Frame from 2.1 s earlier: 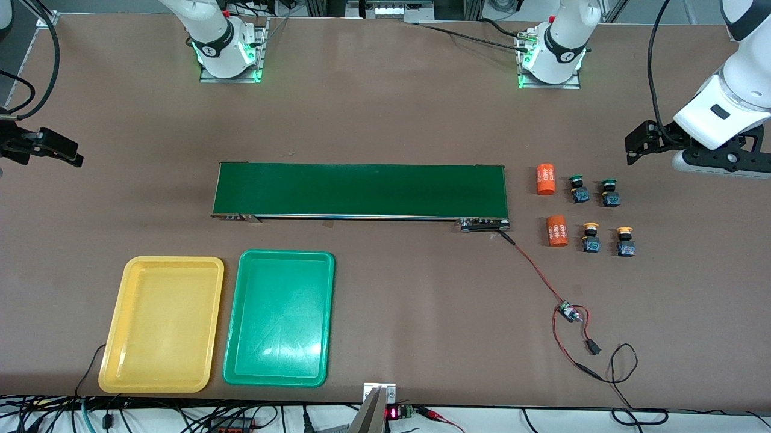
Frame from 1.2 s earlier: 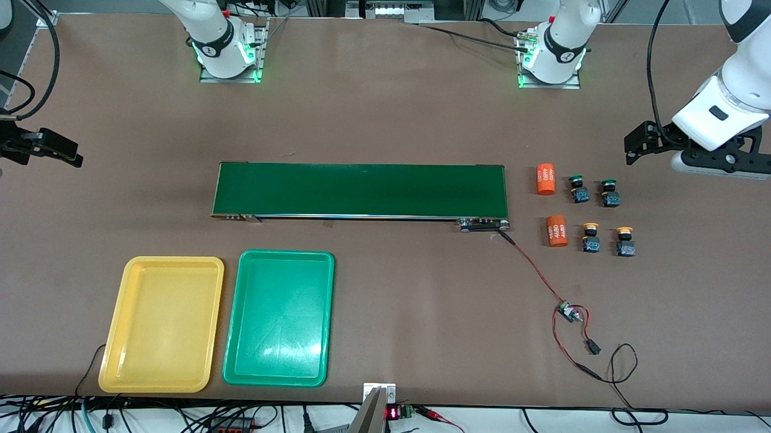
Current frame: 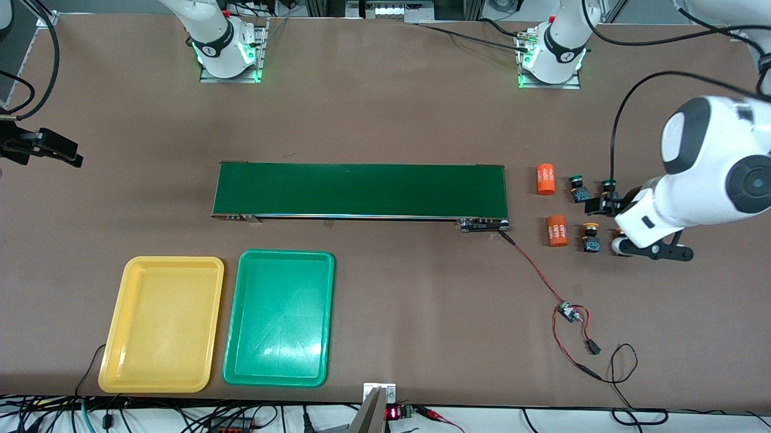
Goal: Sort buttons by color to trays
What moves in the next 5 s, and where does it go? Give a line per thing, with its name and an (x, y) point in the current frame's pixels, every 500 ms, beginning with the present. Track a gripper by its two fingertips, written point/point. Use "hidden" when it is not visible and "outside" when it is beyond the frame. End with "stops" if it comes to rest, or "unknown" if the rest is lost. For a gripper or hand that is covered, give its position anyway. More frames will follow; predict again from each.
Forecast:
orange cylinder: (557, 230) (557, 230) (557, 230) (560, 234) (557, 228) (545, 210) hidden (471, 195) (462, 188) (454, 184) (448, 188)
robot's left gripper: (590, 211)/(631, 216) (560, 229)/(595, 232) (545, 226)/(575, 228) (548, 231)/(565, 232) (558, 229)/(576, 231) (517, 196)/(533, 204) (486, 186)/(493, 202) (472, 190)/(474, 208) (481, 186)/(487, 219) (519, 199)/(544, 225) (554, 221)/(593, 229)
robot's right gripper: (29, 160)/(78, 163) (28, 160)/(78, 163) (27, 160)/(76, 163) (27, 160)/(76, 163) (27, 160)/(76, 163) (26, 161)/(76, 164) (27, 161)/(76, 164) (27, 162)/(76, 164) (41, 176)/(88, 178) (62, 194)/(106, 196) (79, 208)/(122, 208)

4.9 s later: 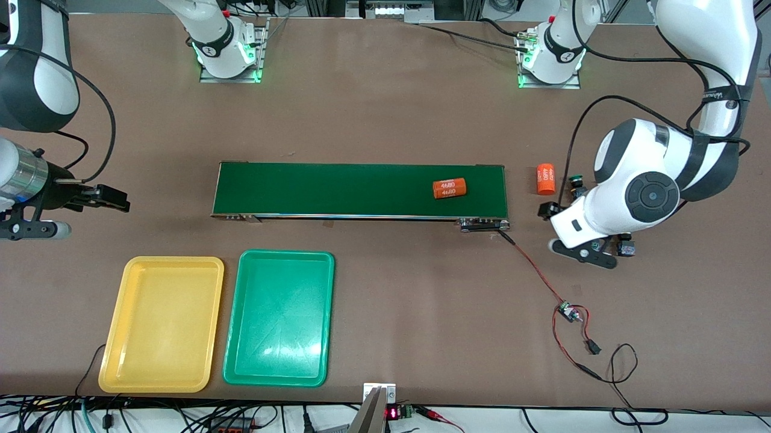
orange cylinder: (449, 188) (443, 192) (434, 188) (427, 189) (420, 190) (412, 190) (405, 189) (397, 189) (389, 189) (382, 189) (375, 189)
yellow-capped push button: hidden (592, 237) (592, 237) (592, 236) (592, 235) (593, 235) (593, 235) (596, 235) (593, 233) (583, 228) (529, 200)
robot's left gripper: (548, 217)/(585, 228) (583, 241)/(622, 243) (582, 251)/(615, 250) (568, 235)/(597, 236) (573, 235)/(600, 236) (573, 235)/(600, 236) (572, 236)/(600, 237) (574, 239)/(603, 240) (574, 236)/(595, 237) (571, 233)/(586, 235) (509, 199)/(524, 200)
robot's right gripper: (82, 207)/(125, 208) (54, 205)/(99, 207) (62, 210)/(105, 212) (66, 207)/(106, 211) (56, 220)/(96, 224) (29, 182)/(72, 190) (12, 161)/(58, 174) (22, 177)/(73, 187) (30, 187)/(78, 193) (13, 177)/(63, 183) (14, 168)/(64, 174)

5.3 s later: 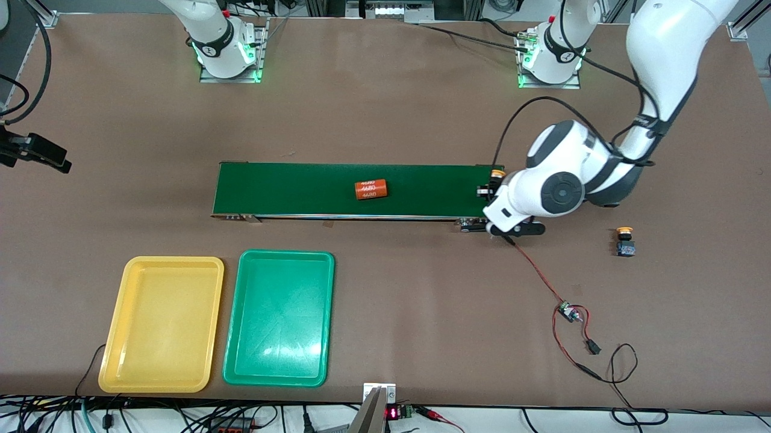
orange cylinder: (371, 189) (363, 189) (356, 189) (349, 189) (342, 189) (335, 189) (327, 189) (320, 189) (313, 189) (306, 189) (299, 189)
yellow-capped push button: (496, 184) (469, 186) (457, 186) (450, 186) (443, 186) (436, 186) (429, 186) (421, 186) (414, 186) (408, 186) (400, 186)
yellow-capped push button: (625, 242) (625, 242) (625, 242) (625, 242) (625, 242) (625, 242) (595, 230) (566, 218) (524, 202) (479, 189) (469, 189)
robot's left gripper: (485, 190)/(500, 190) (454, 190)/(470, 188) (490, 209)/(524, 199) (568, 236)/(605, 232) (612, 250)/(649, 253) (610, 247)/(644, 250) (611, 242)/(628, 244) (591, 229)/(605, 232) (515, 203)/(530, 205) (468, 191)/(482, 192) (465, 198)/(494, 197)
robot's right gripper: (16, 163)/(66, 169) (12, 151)/(64, 154) (13, 149)/(65, 153) (13, 146)/(64, 151) (12, 146)/(63, 151) (10, 146)/(61, 151) (10, 146)/(61, 151) (10, 146)/(61, 151) (10, 149)/(61, 155) (14, 157)/(62, 164) (35, 165)/(80, 170)

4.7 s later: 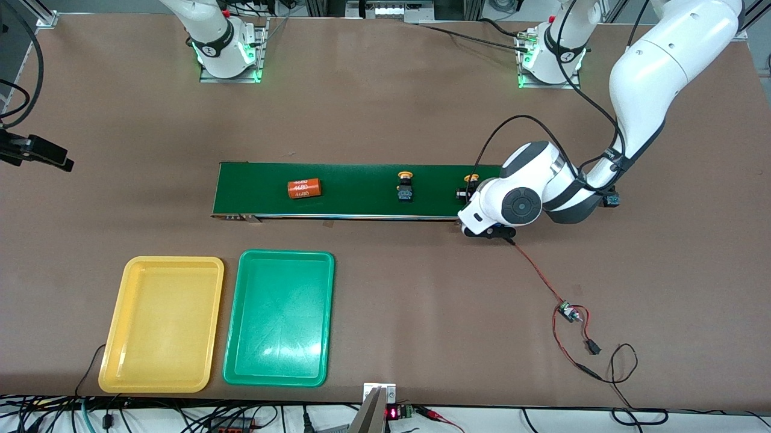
orange cylinder: (304, 189) (296, 189) (290, 188) (283, 188) (276, 188) (269, 188) (262, 189) (255, 189) (248, 189) (241, 189) (234, 189)
orange cylinder: hidden hidden hidden hidden (546, 179) (546, 179) (545, 179) (542, 179) (532, 182) (521, 186) (505, 189)
yellow-capped push button: (405, 186) (397, 186) (391, 186) (384, 186) (378, 186) (370, 186) (363, 185) (358, 185) hidden hidden hidden
yellow-capped push button: (471, 189) (467, 189) (460, 189) (453, 189) (446, 189) (440, 189) (433, 189) (426, 189) (419, 188) (412, 188) (405, 188)
robot's left gripper: (466, 190)/(482, 191) (473, 204)/(507, 202) (524, 230)/(560, 226) (580, 231)/(618, 233) (573, 199)/(610, 202) (549, 175)/(581, 178) (533, 175)/(563, 178) (534, 177)/(549, 179) (548, 186)/(564, 192) (529, 181)/(539, 195) (493, 184)/(497, 202)
robot's right gripper: (23, 162)/(69, 167) (45, 166)/(89, 170) (108, 179)/(151, 180) (171, 185)/(210, 185) (234, 187)/(272, 189) (289, 186)/(325, 188) (322, 187)/(356, 189) (328, 186)/(361, 187) (329, 187)/(360, 188) (335, 190)/(349, 191) (297, 220)/(312, 224)

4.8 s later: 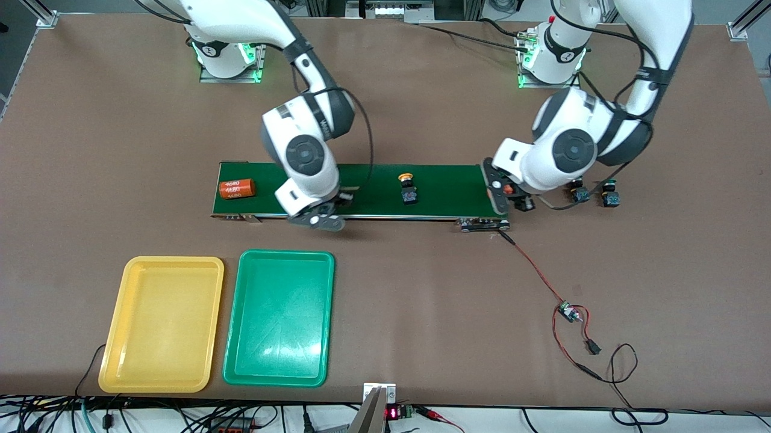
orange cylinder: (236, 189) (230, 190) (224, 190) (217, 192) (212, 192) hidden hidden hidden (184, 218) stops
orange cylinder: (513, 188) (486, 191) (463, 190) (453, 178) (448, 184) (443, 194) (435, 187) (427, 185) (419, 185) (411, 186) (404, 185)
yellow-capped push button: hidden hidden (183, 267) hidden hidden (188, 296) stops
yellow-capped push button: (407, 188) (400, 188) (394, 188) (386, 188) (379, 188) (372, 188) (365, 188) (357, 188) (352, 188) hidden hidden
green-capped push button: (578, 189) (578, 189) (578, 189) hidden (578, 189) (578, 189) (578, 189) (580, 192) (567, 193) (526, 189) (492, 186)
robot's left gripper: (504, 181)/(509, 198) (481, 187)/(483, 205) (485, 182)/(490, 214) (553, 201)/(571, 232) (583, 197)/(615, 208) (577, 192)/(609, 196) (565, 196)/(595, 191) (565, 192)/(584, 188) (568, 198)/(582, 196) (507, 187)/(520, 187) (480, 189)/(496, 188)
robot's right gripper: (320, 204)/(335, 206) (229, 247)/(245, 253) (172, 276)/(189, 280) (168, 295)/(185, 297) (173, 296)/(196, 299) (176, 290)/(211, 293) (225, 249)/(262, 247) (281, 207)/(317, 205) (318, 186)/(352, 183) (321, 189)/(353, 187) (329, 190)/(344, 190)

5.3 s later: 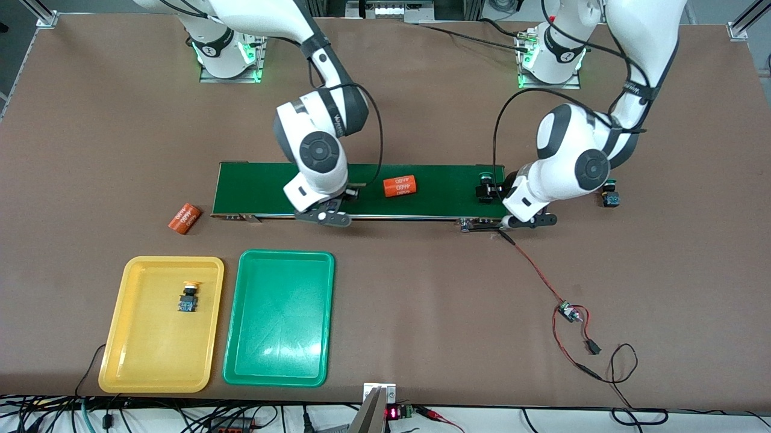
orange cylinder: (400, 185) (392, 185) (384, 185) (377, 185) (369, 185) (362, 185) (354, 185) (346, 185) (338, 185) (331, 185) (325, 185)
yellow-capped push button: hidden (205, 251) (183, 267) (161, 283) stops
green-capped push button: (485, 186) (477, 186) (471, 186) (463, 186) (456, 186) (448, 186) (441, 186) (433, 186) (425, 186) (418, 186) (412, 186)
green-capped push button: (610, 192) hidden (610, 192) (610, 192) (609, 193) (607, 195) (582, 196) (517, 190) (493, 190) (482, 190) (476, 190)
robot's left gripper: (479, 194)/(505, 193) (521, 202)/(553, 199) (567, 206)/(603, 204) (604, 196)/(637, 193) (591, 192)/(620, 191) (600, 195)/(614, 195) (572, 195)/(586, 197) (505, 188)/(518, 190) (482, 185)/(495, 188) (484, 192)/(515, 197) (556, 191)/(597, 196)
robot's right gripper: (324, 198)/(338, 201) (234, 242)/(248, 247) (171, 268)/(186, 272) (146, 285)/(162, 286) (152, 287)/(167, 288) (147, 291)/(174, 294) (120, 279)/(159, 282) (99, 247)/(139, 251) (97, 244)/(138, 247) (102, 231)/(141, 234) (109, 216)/(147, 219)

